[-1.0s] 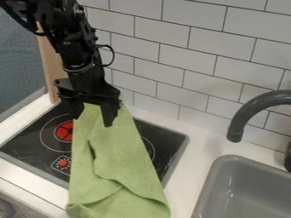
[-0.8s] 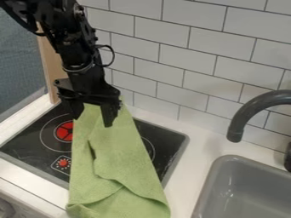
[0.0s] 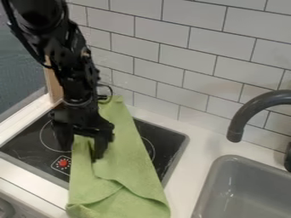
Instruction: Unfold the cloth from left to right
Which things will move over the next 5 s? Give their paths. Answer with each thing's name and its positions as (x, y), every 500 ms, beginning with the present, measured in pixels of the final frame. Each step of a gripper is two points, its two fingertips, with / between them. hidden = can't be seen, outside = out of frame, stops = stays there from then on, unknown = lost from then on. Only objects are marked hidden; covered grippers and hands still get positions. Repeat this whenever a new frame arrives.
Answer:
green cloth: (113, 164) (115, 164) (115, 164) (115, 164) (115, 164) (115, 164) (115, 164) (115, 164) (115, 163) (117, 161) (123, 162)
black robot gripper: (66, 151)/(98, 158) (76, 151)/(107, 159) (80, 150)/(111, 158) (82, 151)/(113, 159) (84, 152)/(114, 161) (86, 155)/(113, 164) (91, 157)/(111, 165) (100, 156)/(109, 159) (115, 139)/(121, 141) (136, 124)/(143, 125) (154, 132)/(161, 133)

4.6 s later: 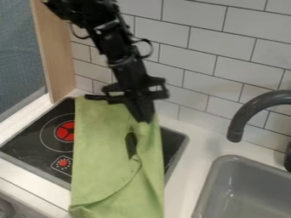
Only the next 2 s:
green cloth: (118, 160) (124, 162) (130, 164) (132, 165) (132, 165)
black robot gripper: (141, 122)/(148, 122) (157, 135)/(164, 135) (163, 142)/(178, 142) (154, 141)/(186, 140) (153, 137)/(186, 138)

